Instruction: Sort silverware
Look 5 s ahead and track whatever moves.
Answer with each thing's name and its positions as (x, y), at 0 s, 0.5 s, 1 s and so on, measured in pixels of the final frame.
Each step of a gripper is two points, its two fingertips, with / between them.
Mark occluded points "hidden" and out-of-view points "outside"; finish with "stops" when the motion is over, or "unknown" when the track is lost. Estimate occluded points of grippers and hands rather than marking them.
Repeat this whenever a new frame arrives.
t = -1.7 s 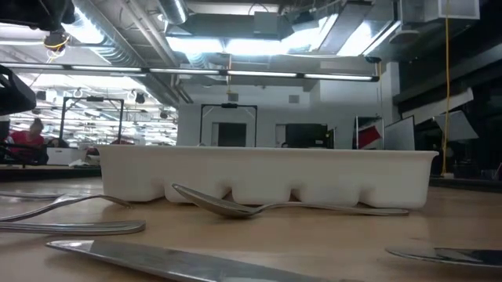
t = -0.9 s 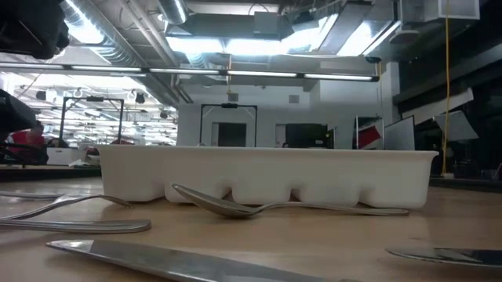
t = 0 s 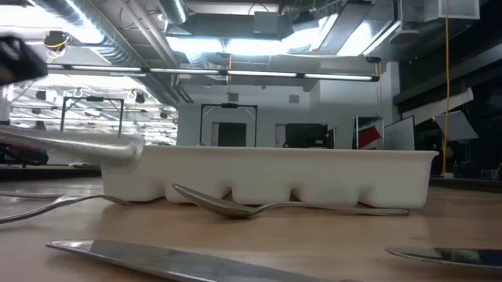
silver fork: (43, 141) hidden hidden hidden hidden (82, 129) (135, 125) (202, 120) (235, 136) (244, 154) (246, 158)
silver table knife: (263, 275) (275, 274) (287, 274) (294, 273) stops
robot's left gripper: outside (169, 17)/(169, 17) outside outside outside outside (232, 48)/(232, 46) (257, 114)/(258, 113) (259, 166)/(263, 163) (261, 162)/(276, 149) (267, 90)/(278, 72)

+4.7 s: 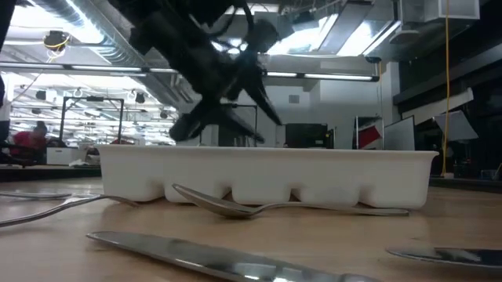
silver utensil: hidden hidden hidden hidden hidden hidden hidden (493, 190) (486, 146) (480, 97) (378, 70)
robot's left gripper: (266, 136)/(280, 121) (260, 70)/(268, 50) (231, 84)/(238, 67) (227, 87)/(234, 71) (228, 87)/(233, 71) (228, 82)/(234, 65) (228, 80)/(233, 63) (229, 79)/(235, 62) (229, 79)/(235, 62) (229, 79)/(235, 62) (226, 76)/(233, 58)
robot's right gripper: outside outside outside outside outside outside outside outside outside outside (409, 101)/(405, 102)

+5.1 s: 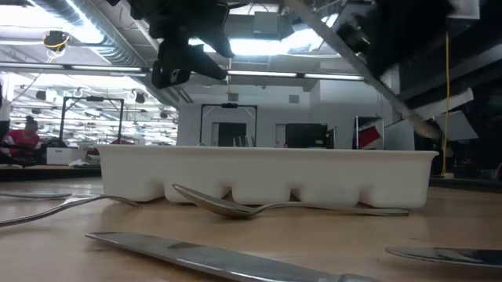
silver utensil: (358, 65) (300, 46) (266, 98) (239, 139) hidden hidden hidden hidden hidden hidden hidden
robot's left gripper: (225, 76)/(232, 57) (149, 63)/(161, 45) (128, 40)/(144, 21) (130, 40)/(146, 20) (129, 41)/(145, 21) (36, 33)/(55, 11) outside outside outside outside outside
robot's right gripper: (374, 80)/(370, 81) (298, 64)/(295, 62) (231, 88)/(229, 84) (226, 149)/(223, 147) (221, 160)/(211, 147) (218, 118)/(212, 105) (259, 90)/(255, 86) (360, 108)/(349, 111) (378, 42)/(369, 49) (393, 8)/(386, 19) (398, 1)/(391, 13)

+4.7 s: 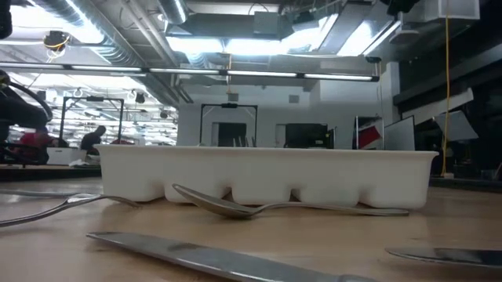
silver table knife: hidden hidden (2, 167) (24, 101) (116, 77) (187, 88) (198, 123) (201, 137) hidden hidden hidden
robot's left gripper: outside outside outside (27, 113)/(35, 109) (176, 78)/(180, 73) (210, 92)/(212, 88) (214, 135)/(217, 132) (217, 160)/(225, 152) (210, 97)/(216, 83) (51, 104)/(55, 94) (15, 166)/(16, 164)

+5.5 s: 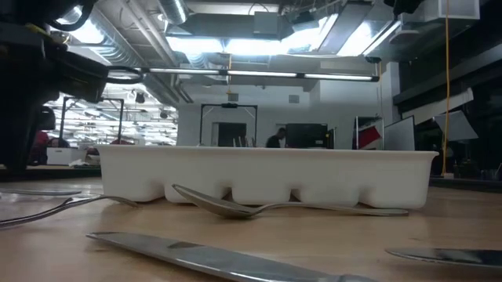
silver fork: (246, 158) (246, 158) (246, 158) (246, 158) (246, 158) (246, 158) (246, 158) (241, 158) (229, 158) stops
silver fork: (24, 192) (24, 192) (24, 193) (30, 140) (125, 55) (257, 108) (241, 124) (227, 136) (218, 144) (212, 151) (210, 152)
robot's left gripper: (17, 172)/(12, 166) (0, 203)/outside outside (20, 141)/(20, 141) (192, 43)/(192, 43) (270, 101)/(270, 101) (258, 140)/(259, 140) (260, 142)/(260, 141) (260, 140)/(269, 125) (265, 100)/(270, 87) (208, 77)/(212, 67)
robot's right gripper: outside/(396, 12) (403, 0)/(396, 13) (402, 0)/(395, 13) (402, 0)/(395, 13) outside/(394, 12) outside/(394, 12) outside/(394, 12) outside/(394, 11) (383, 16)/(376, 28) (352, 57)/(346, 69) (323, 72)/(319, 85)

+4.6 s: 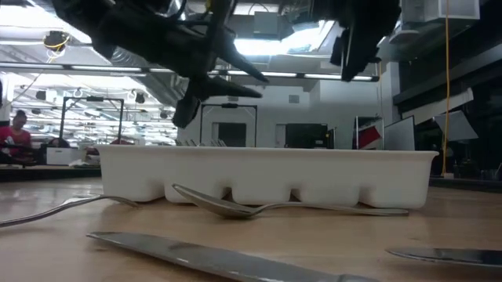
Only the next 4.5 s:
silver fork: (229, 158) (229, 158) (229, 158) (234, 154) (241, 154) (245, 158) (245, 158) (245, 158) (253, 155) (257, 154)
silver fork: (210, 152) (210, 152) (210, 152) (224, 148) (238, 144) hidden hidden hidden hidden (329, 143)
white cutlery tray: (266, 175) (266, 175) (266, 175) (266, 175) (266, 175) (266, 175) (266, 175) (266, 175) (275, 176) (280, 177)
robot's left gripper: (262, 92)/(267, 80) (189, 70)/(194, 60) (160, 54)/(163, 43) (153, 63)/(156, 54) (149, 68)/(152, 59) stops
robot's right gripper: (351, 68)/(346, 80) (310, 77)/(307, 88) (281, 154)/(281, 156) (278, 165)/(280, 165) (282, 166)/(283, 165) (297, 154)/(294, 160) (281, 183)/(279, 186) (282, 217)/(281, 215) (295, 201)/(294, 201) (330, 155)/(329, 156)

